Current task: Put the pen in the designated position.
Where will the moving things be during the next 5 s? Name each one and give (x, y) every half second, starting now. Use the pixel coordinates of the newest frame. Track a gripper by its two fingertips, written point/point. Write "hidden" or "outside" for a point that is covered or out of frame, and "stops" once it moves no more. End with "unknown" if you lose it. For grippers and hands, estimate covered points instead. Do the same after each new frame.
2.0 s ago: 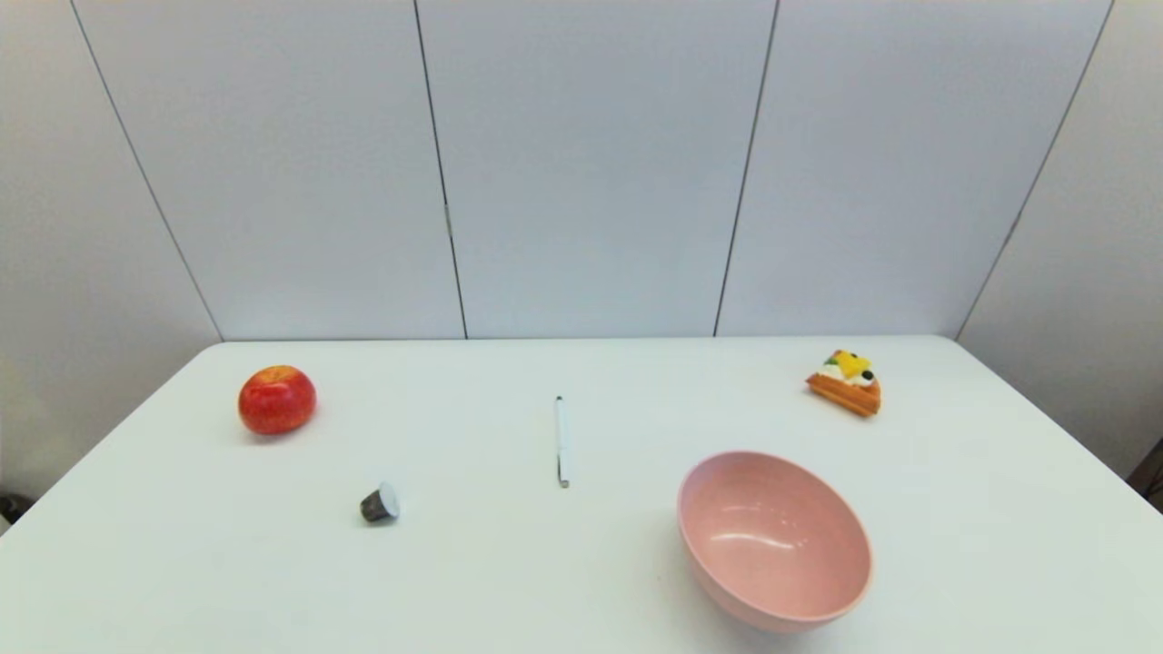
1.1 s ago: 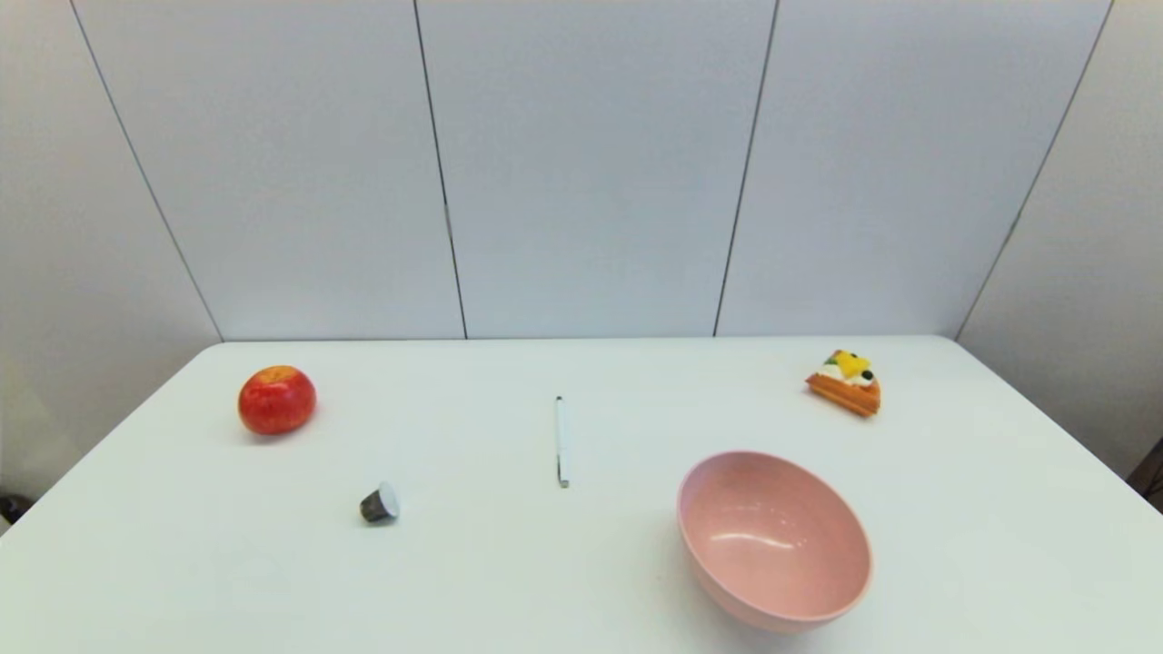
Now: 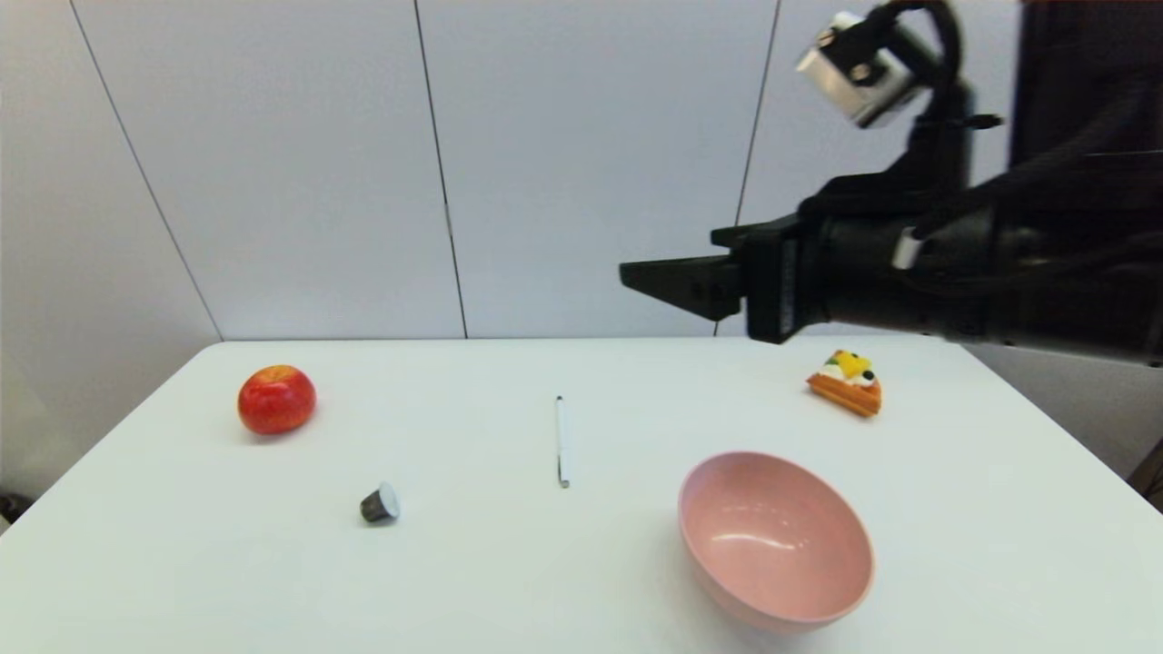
black robot gripper: (620, 274)/(710, 236) (543, 355)/(633, 326) (511, 412)/(600, 390) (507, 437)/(597, 418) (508, 447)/(597, 431) (509, 456)/(598, 441) stops

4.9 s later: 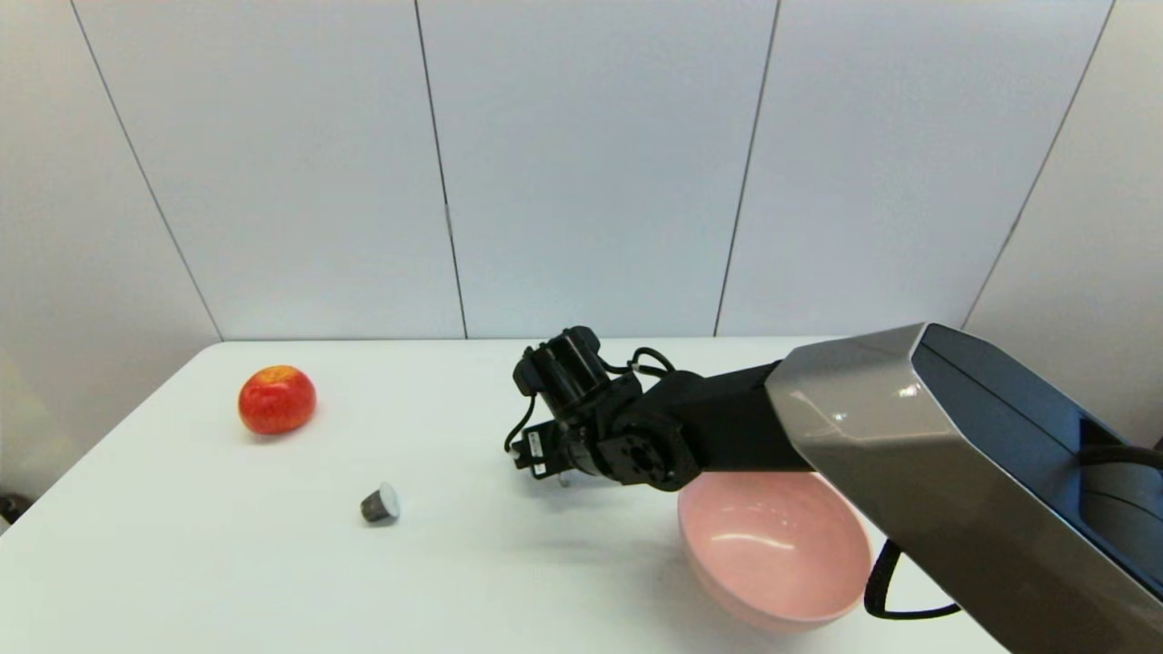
white pen: (561, 441) (561, 441) (561, 441) (561, 441) (569, 439) (567, 424) (562, 406) (655, 341) (762, 269) (918, 255) (1042, 347)
black robot gripper: (514, 456)/(603, 443) (513, 454)/(602, 442) (511, 454)/(600, 441) (532, 449)/(590, 440) (558, 443)/(578, 438) (561, 426)/(570, 422) (555, 404)/(564, 401) (645, 333)/(654, 330) (749, 255)/(758, 251) (896, 237)/(903, 233) (1015, 332)/(1023, 325)

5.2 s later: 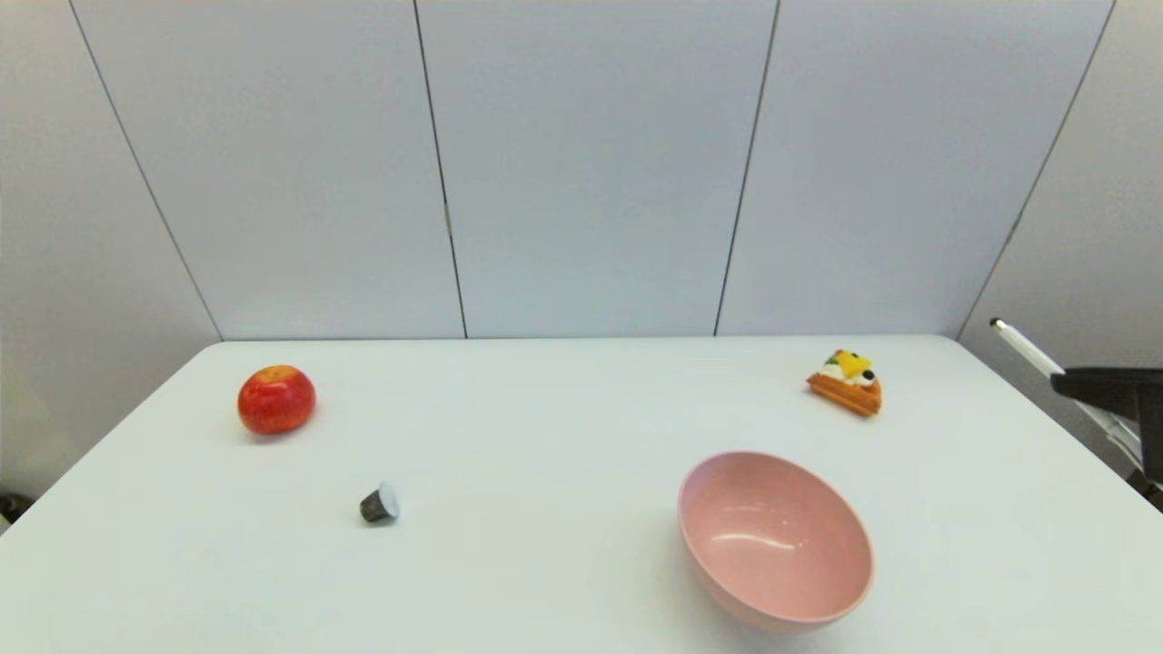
white pen: (1078, 398) (1100, 529) (1017, 544) (958, 552) (936, 550) (906, 544) (908, 545) (901, 547) (893, 551) (887, 557) (887, 558)
black robot gripper: (1052, 383)/(1059, 376) (1076, 520)/(1085, 510) (991, 528)/(1000, 518) (926, 533)/(935, 524) (906, 531)/(914, 523) (878, 524)/(886, 516) (881, 525)/(888, 518) (875, 527)/(882, 520) (869, 529)/(878, 521) (865, 527)/(883, 518) (856, 512)/(894, 499)

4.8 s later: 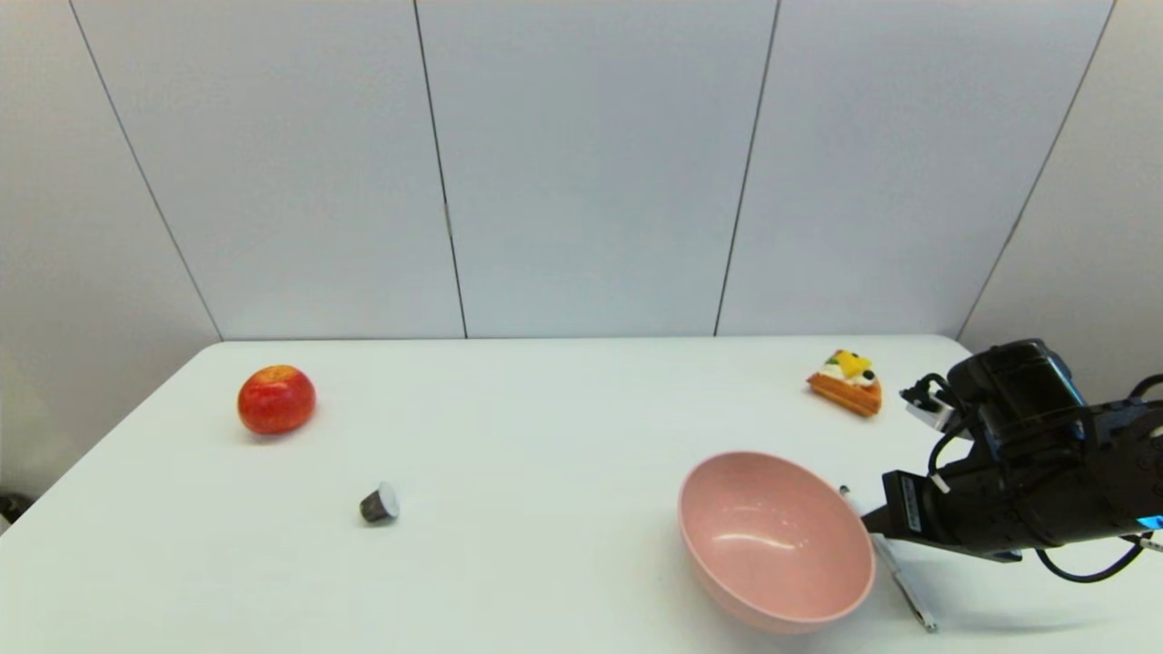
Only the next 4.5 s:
black robot gripper: (861, 521)/(890, 512) (848, 498)/(899, 480) (901, 420)/(958, 406) (1064, 389)/(1128, 389) outside outside outside outside outside outside

